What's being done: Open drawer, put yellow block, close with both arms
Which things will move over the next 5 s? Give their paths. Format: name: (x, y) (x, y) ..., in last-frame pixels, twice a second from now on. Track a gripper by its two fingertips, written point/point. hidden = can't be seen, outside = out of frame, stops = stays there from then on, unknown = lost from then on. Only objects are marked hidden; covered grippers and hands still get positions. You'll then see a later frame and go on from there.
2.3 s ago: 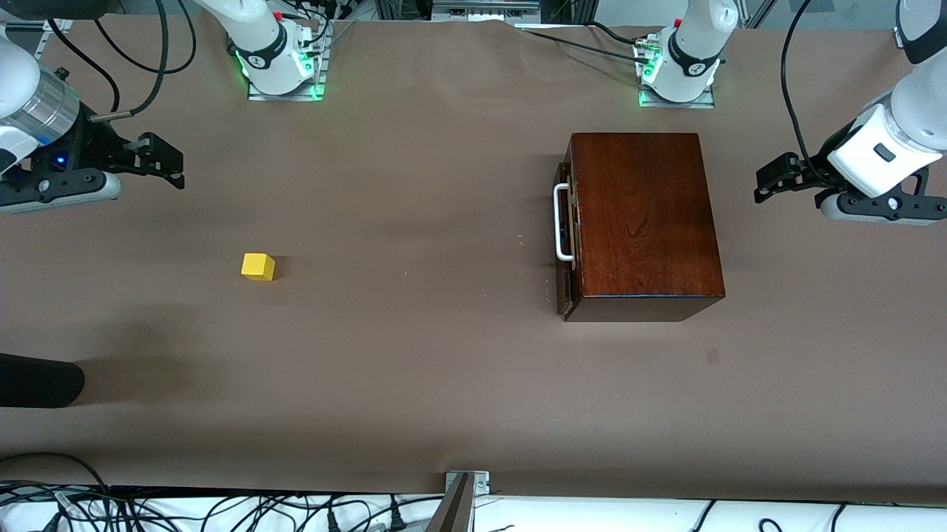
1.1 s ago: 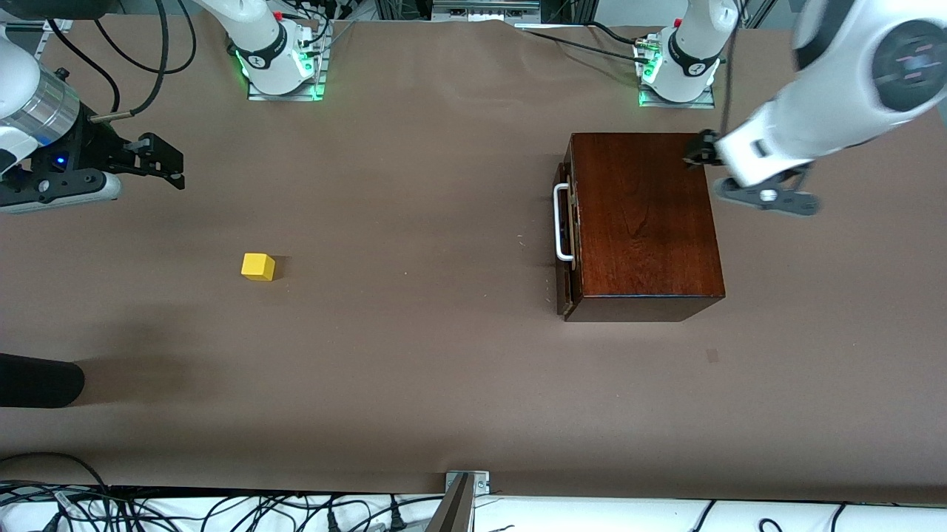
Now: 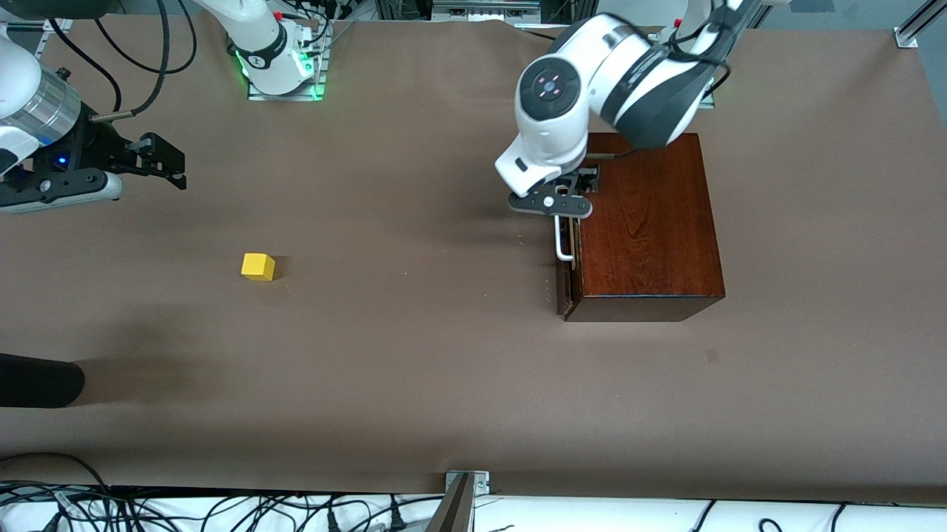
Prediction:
wooden drawer with white handle: (621, 223) (621, 223) (621, 223) (620, 223) (608, 223) (588, 223) (572, 223) stops
robot's left gripper: (534, 182)/(581, 187) (527, 203)/(570, 202) (527, 216)/(568, 213) (519, 223)/(559, 220) (501, 227)/(541, 225) (482, 225)/(522, 225) (468, 225)/(508, 225) (466, 216)/(506, 215) (478, 198)/(521, 197) (590, 216)/(648, 210) (716, 218)/(776, 224)
robot's right gripper: (120, 194)/(181, 185) (122, 194)/(183, 185) (122, 194)/(182, 185) (121, 194)/(182, 185) (121, 194)/(182, 185) (122, 195)/(182, 185) (133, 222)/(192, 211) (146, 254)/(203, 245) (175, 279)/(224, 270) (226, 282)/(267, 275) (228, 275)/(266, 269)

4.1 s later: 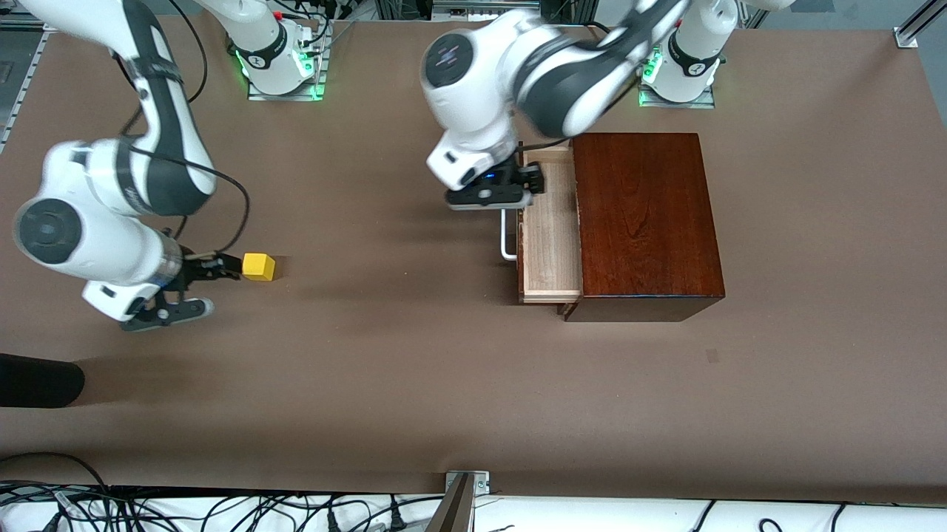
yellow block: (257, 267) (257, 267) (257, 267) (257, 268) (272, 272) (361, 253) (507, 200) (539, 179) (542, 179) (544, 186) (543, 194)
robot's left gripper: (486, 197)/(532, 195) (612, 218)/(671, 213) (736, 220)/(795, 227) (755, 210)/(812, 217) (753, 211)/(810, 217) (752, 211)/(810, 217) (751, 211)/(809, 218) (752, 217)/(810, 224) stops
robot's right gripper: (186, 284)/(233, 274) (228, 281)/(268, 275) (230, 273)/(268, 268) (240, 268)/(267, 265) (253, 277)/(276, 270) (357, 261)/(380, 245) (503, 206)/(516, 184) (536, 191)/(540, 169) (540, 192)/(541, 171) (545, 196)/(544, 176) (543, 205)/(542, 186)

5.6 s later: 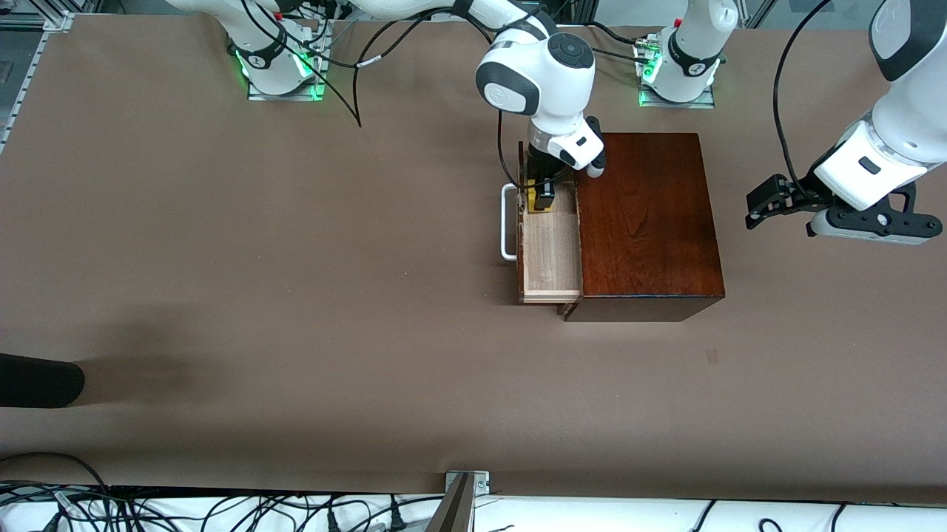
wooden drawer with white handle: (570, 223) (570, 223) (570, 223) (570, 223) (570, 223) (570, 223) (570, 223) (591, 223) (611, 223) (618, 223) (621, 223)
robot's left gripper: (753, 220)/(811, 227) (752, 219)/(810, 226) (743, 217)/(801, 225) (677, 189)/(731, 216) (538, 135)/(568, 176) (490, 151)/(495, 195) (498, 192)/(490, 231) (502, 195)/(496, 234) (546, 194)/(543, 235) (556, 195)/(555, 237) (573, 186)/(585, 232)
robot's right gripper: (539, 209)/(538, 189) (545, 212)/(544, 178) (492, 218)/(506, 177) (295, 262)/(343, 219) (158, 219)/(219, 187) (138, 189)/(197, 168) (141, 187)/(201, 169) (127, 180)/(189, 164) (126, 181)/(188, 165) (126, 181)/(188, 165) (118, 181)/(181, 166)

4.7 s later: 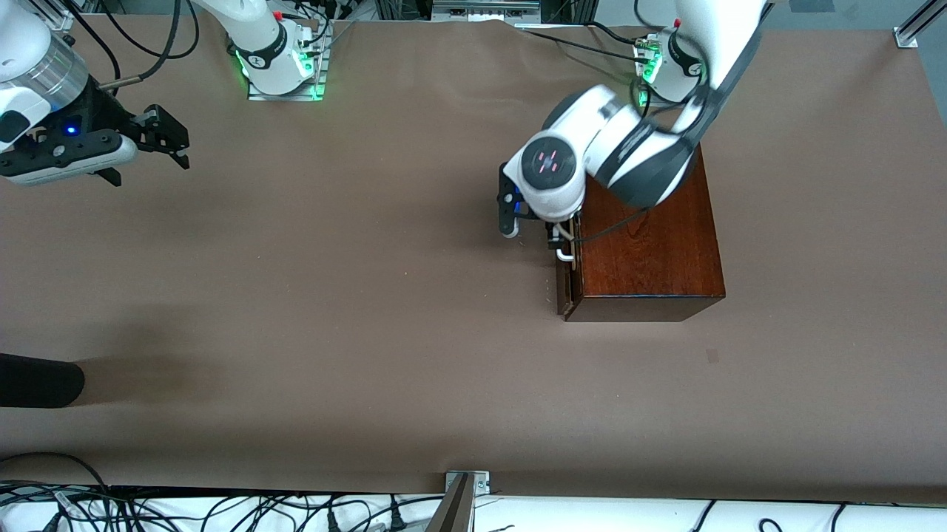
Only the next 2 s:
robot's left gripper: (558, 193)/(558, 236) (614, 187)/(637, 235) (725, 193)/(776, 231) (768, 184)/(830, 191) (778, 189)/(837, 191)
robot's right gripper: (122, 181)/(184, 165) (115, 182)/(177, 167) (103, 189)/(165, 177) stops

